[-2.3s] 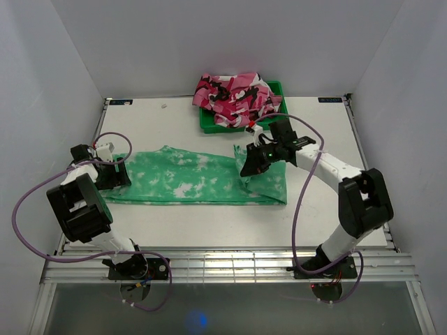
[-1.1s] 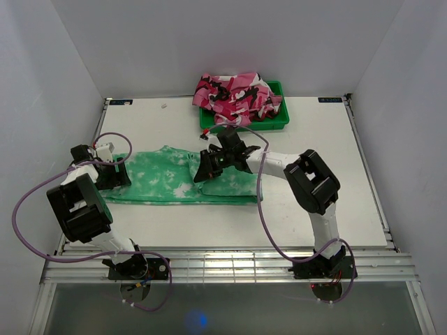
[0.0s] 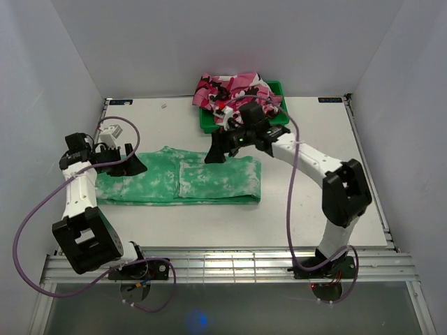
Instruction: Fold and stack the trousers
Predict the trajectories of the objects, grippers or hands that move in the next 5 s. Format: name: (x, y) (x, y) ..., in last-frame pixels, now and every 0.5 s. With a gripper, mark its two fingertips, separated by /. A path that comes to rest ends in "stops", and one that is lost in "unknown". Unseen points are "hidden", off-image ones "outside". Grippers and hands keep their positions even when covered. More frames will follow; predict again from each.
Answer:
robot's left gripper: (130, 168)/(146, 168) (165, 177)/(177, 174) (172, 180)/(183, 176) (174, 180)/(183, 176) (179, 178)/(181, 177) (183, 177)/(183, 177) stops
robot's right gripper: (204, 161)/(213, 154) (259, 189)/(270, 179) (261, 194)/(274, 181) (257, 198)/(269, 181) (257, 194)/(263, 184) (265, 197)/(272, 184) (254, 172)/(261, 162) (253, 184)/(255, 184) (254, 183)/(257, 182) (254, 197)/(256, 199) (249, 158)/(251, 159)

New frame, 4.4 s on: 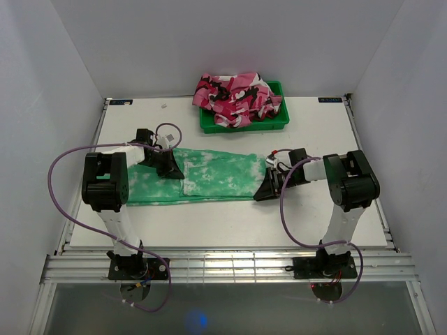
green tie-dye trousers: (180, 177) (181, 177) (180, 178) (180, 178) (180, 179) (180, 179) (206, 177) (207, 178) (212, 177) (233, 167) (227, 167)
robot's left gripper: (183, 178)/(183, 178) (183, 178)/(183, 178) (183, 178)/(183, 178) (173, 174)/(185, 171) (129, 171)/(141, 164) (99, 181)/(111, 170) (100, 192)/(113, 181) (111, 194)/(122, 184) (120, 192)/(128, 183) (142, 189)/(151, 182) (163, 185)/(163, 185)
robot's right gripper: (254, 197)/(256, 199) (251, 160)/(252, 161) (249, 167)/(250, 168) (268, 152)/(276, 153) (265, 178)/(270, 180) (264, 179)/(264, 179) (292, 175)/(292, 175) (286, 178)/(290, 183) (290, 179)/(291, 179) (309, 150)/(309, 150) (288, 144)/(289, 144)

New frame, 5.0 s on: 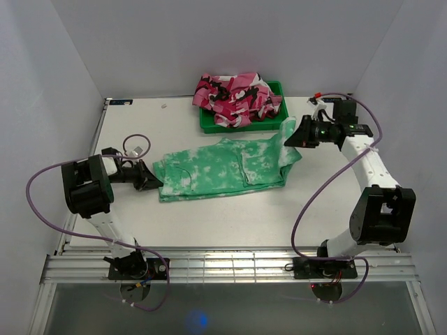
green tie-dye trousers: (227, 167) (221, 167) (215, 172) (210, 175) (209, 175) (208, 174) (208, 173) (208, 173) (208, 174) stops
robot's left gripper: (164, 184)/(164, 184) (171, 188)/(171, 188) (171, 188)/(171, 188) (172, 188)/(172, 188) (172, 188)/(172, 188) (173, 189)/(173, 189) (173, 189)/(173, 189) (159, 188)/(165, 181) (135, 166)/(143, 162) (176, 183)/(178, 182) (161, 191)/(166, 187)
robot's right gripper: (285, 143)/(285, 143) (233, 143)/(233, 143) (204, 164)/(204, 164) (192, 172)/(192, 172) (179, 176)/(179, 176) (174, 178)/(174, 178) (171, 179)/(171, 179) (164, 178)/(170, 179) (197, 140)/(200, 138) (224, 171)/(227, 171) (229, 194)/(233, 196)

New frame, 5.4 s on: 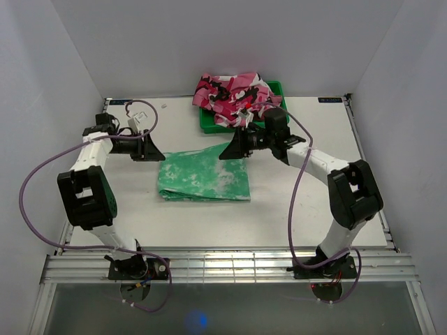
green tie-dye trousers: (206, 175) (206, 176) (206, 174) (206, 172) (205, 171) (207, 171) (194, 160) (152, 155) (147, 134) (150, 122) (152, 116)
robot's left gripper: (160, 159)/(166, 158) (171, 164)/(176, 161) (168, 159)/(173, 158) (170, 199)/(173, 199) (156, 180)/(165, 182) (190, 161)/(210, 167) (187, 172)/(207, 173) (136, 167)/(155, 162) (132, 144)/(150, 141) (136, 128)/(152, 126) (141, 124)/(156, 118)
robot's right gripper: (218, 158)/(222, 157) (222, 162)/(225, 163) (226, 153)/(231, 153) (228, 194)/(232, 194) (227, 188)/(234, 187) (271, 143)/(287, 141) (282, 152)/(299, 150) (280, 154)/(297, 152) stops

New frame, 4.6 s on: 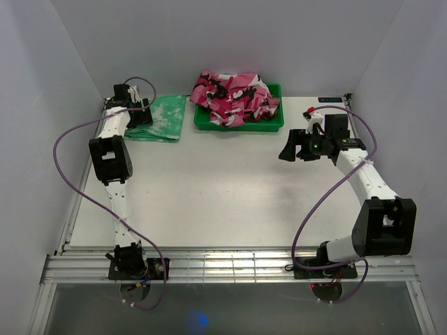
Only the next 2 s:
robot's left gripper: (138, 127)/(153, 123) (141, 123)/(157, 117) (139, 96)/(156, 91) (129, 135)/(151, 139) (138, 177)/(158, 183)
robot's right gripper: (279, 156)/(296, 155) (279, 156)/(296, 155) (287, 147)/(305, 142) (298, 166)/(318, 158) (301, 185)/(319, 174)

